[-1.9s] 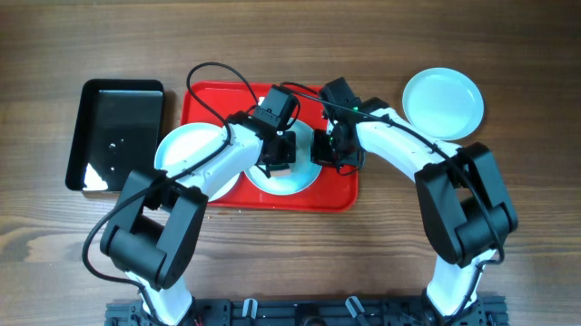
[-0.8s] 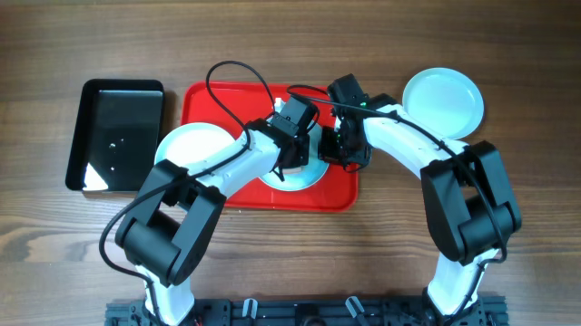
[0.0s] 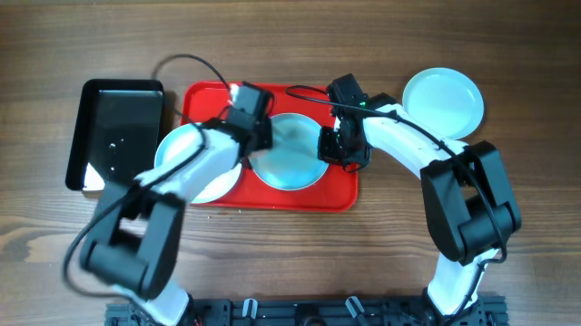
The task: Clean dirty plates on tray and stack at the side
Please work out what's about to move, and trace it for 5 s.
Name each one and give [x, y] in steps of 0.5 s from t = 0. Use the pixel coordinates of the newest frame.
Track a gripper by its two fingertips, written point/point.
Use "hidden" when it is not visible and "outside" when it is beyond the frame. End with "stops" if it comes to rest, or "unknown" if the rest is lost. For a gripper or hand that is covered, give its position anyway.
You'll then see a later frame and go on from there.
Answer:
light blue plate: [290, 151] [313, 134] [336, 105] [329, 98] [341, 103] [406, 86] [436, 90] [442, 101] stops
green and orange sponge: [258, 139] [230, 116] [228, 118] [224, 121] [224, 124] [227, 126] [229, 127] [224, 121] [179, 129] [143, 142] [152, 141]
robot's left gripper: [254, 129]/[254, 129] [226, 107]/[227, 107] [227, 111]/[228, 111] [221, 114]/[222, 114] [222, 119]/[222, 119] [227, 120]/[227, 120] [227, 122]/[227, 122] [228, 118]/[228, 118] [149, 123]/[149, 123] [136, 138]/[137, 138] [146, 137]/[146, 137]
robot's right gripper: [329, 161]/[329, 161] [358, 119]/[359, 119] [360, 88]/[361, 88] [346, 84]/[346, 84] [385, 96]/[385, 96] [428, 95]/[428, 95] [483, 106]/[483, 107] [464, 104]/[474, 113] [281, 106]/[310, 107] [224, 154]/[240, 147] [232, 151]/[238, 148]

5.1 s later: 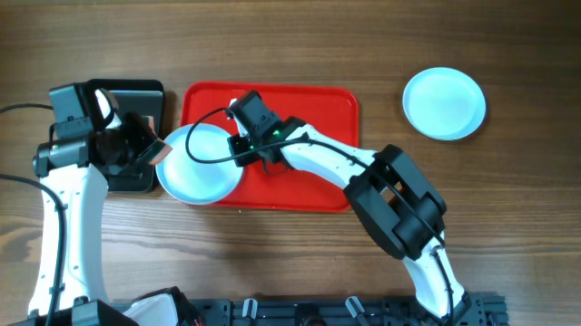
light blue plate: [200, 164] [253, 141] [253, 147] [253, 147] [259, 147] [262, 147] [271, 129] [298, 92] [299, 94] [282, 123] [270, 141]
green and orange sponge: [153, 141] [226, 144] [260, 150] [243, 147] [268, 150] [249, 138] [205, 121] [194, 132] [197, 137] [210, 139] [219, 140]
robot's left gripper: [149, 136]/[149, 136] [226, 139]/[226, 139] [265, 145]/[265, 145] [215, 142]/[215, 141] [275, 146]/[275, 146] [259, 142]/[260, 142] [188, 103]/[188, 103] [186, 132]/[186, 132] [186, 134]/[187, 134] [191, 134]/[192, 134] [234, 137]/[235, 137]
robot's right gripper: [237, 150]/[238, 149] [289, 137]/[289, 137] [289, 142]/[289, 142] [287, 145]/[287, 145] [296, 143]/[297, 143] [293, 146]/[293, 146] [301, 140]/[301, 140] [345, 72]/[345, 72] [337, 61]/[337, 61] [317, 104]/[317, 104] [300, 149]/[300, 149]

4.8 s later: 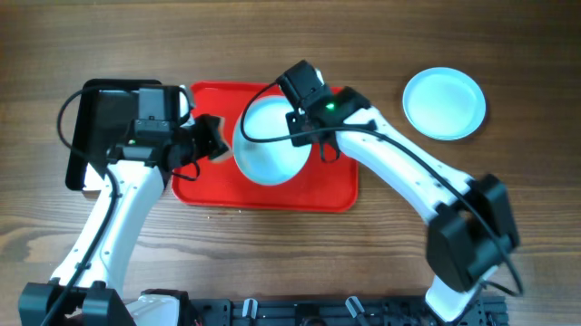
light blue plate: [272, 140] [266, 143] [259, 145] [258, 149] [249, 154] [229, 155] [225, 154] [221, 155] [217, 158] stops
green and orange sponge: [217, 139] [223, 140] [228, 141] [237, 143] [233, 149] [220, 152] [203, 143] [152, 137] [125, 140] [122, 149] [127, 144]
robot's left gripper: [217, 135]/[218, 135] [237, 152]/[237, 152] [228, 152]/[228, 152] [233, 131]/[234, 131] [242, 150]/[242, 150] [204, 146]/[204, 146] [221, 139]/[221, 139] [138, 126]/[139, 125] [114, 146]/[117, 144] [121, 143]/[127, 139] [126, 145]/[126, 144]
robot's right gripper: [308, 128]/[309, 128] [297, 151]/[298, 151] [297, 148]/[297, 148] [298, 148]/[298, 148] [300, 147]/[300, 147] [294, 145]/[294, 145] [258, 145]/[282, 144] [248, 146]/[263, 146] [244, 157]/[260, 156] [240, 158]/[265, 155] [253, 158]/[260, 157]

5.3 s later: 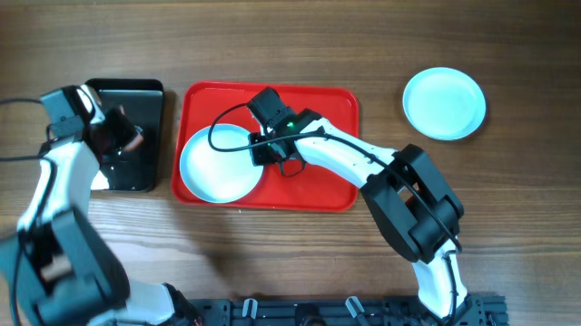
light blue plate: [221, 163] [254, 149] [259, 149] [257, 147] [270, 142] [272, 142] [272, 142] [272, 142] [270, 143] [266, 144] [264, 145]
green and orange sponge: [128, 129] [207, 135] [251, 149] [236, 141] [211, 134] [218, 147] [218, 142] [216, 141] [215, 140] [216, 141] [222, 124]
robot's left gripper: [124, 124]/[125, 124] [205, 131]/[205, 131] [259, 148]/[259, 148] [229, 136]/[229, 135] [206, 128]/[207, 128] [219, 142]/[221, 142] [207, 143]/[223, 139] [210, 143]/[222, 140] [215, 134]/[215, 134] [217, 152]/[217, 152] [220, 124]/[221, 123]
robot's right gripper: [261, 155]/[261, 154] [292, 142]/[293, 142] [297, 142]/[297, 142] [296, 142]/[297, 142] [311, 137]/[311, 137] [311, 137]/[311, 137] [312, 137]/[312, 137] [312, 137]/[312, 137] [294, 136]/[316, 134] [304, 140]/[304, 140] [302, 140]/[303, 140]

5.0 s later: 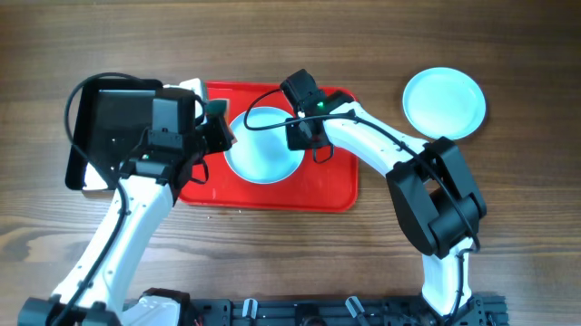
light blue plate: [264, 145] [265, 144] [263, 145] [259, 146] [262, 140] [295, 108] [320, 70] [330, 67] [341, 76] [428, 81] [443, 93]
green and orange sponge: [222, 123] [242, 141] [240, 139] [225, 130] [216, 139] [210, 144] [212, 143] [214, 140] stops
robot's left gripper: [222, 123]/[222, 123] [259, 143]/[259, 143] [218, 139]/[218, 139] [215, 107]/[215, 107] [204, 131]/[204, 131] [205, 142]/[206, 142] [206, 142]/[206, 142] [213, 138]/[213, 138] stops
robot's right gripper: [302, 139]/[303, 139] [302, 139]/[303, 139] [292, 144]/[292, 144] [293, 139]/[294, 139] [290, 140]/[290, 140] [338, 83]/[339, 82] [335, 57]/[336, 56] [345, 50]/[346, 49] [368, 67]/[368, 67] [484, 88]/[484, 89] [489, 104]/[491, 105]

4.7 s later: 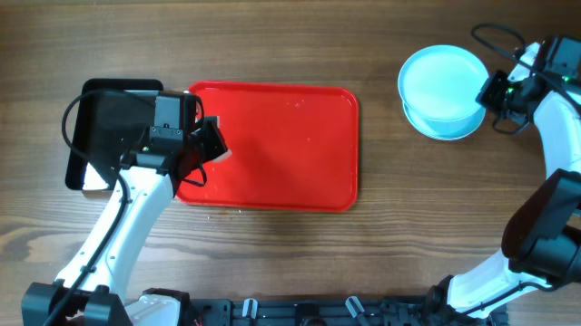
light blue plate: [443, 83] [444, 100] stops
green and orange sponge: [217, 139] [218, 140] [200, 132] [133, 145] [111, 141] stops
robot's left gripper: [214, 139]/[214, 139] [214, 140]/[214, 140] [205, 134]/[205, 134] [108, 130]/[118, 121] [98, 158]/[130, 132] [97, 177]/[136, 148] [97, 177]/[136, 148] [97, 177]/[136, 148] [97, 177]/[136, 148] [104, 189]/[144, 160] [146, 171]/[186, 165]
robot's right gripper: [486, 96]/[486, 96] [478, 105]/[493, 115] [481, 90]/[509, 108] [461, 102]/[488, 118] [446, 133]/[478, 140] [441, 221]/[497, 225] [428, 200]/[482, 194] [407, 170]/[452, 158] [404, 171]/[446, 163] stops

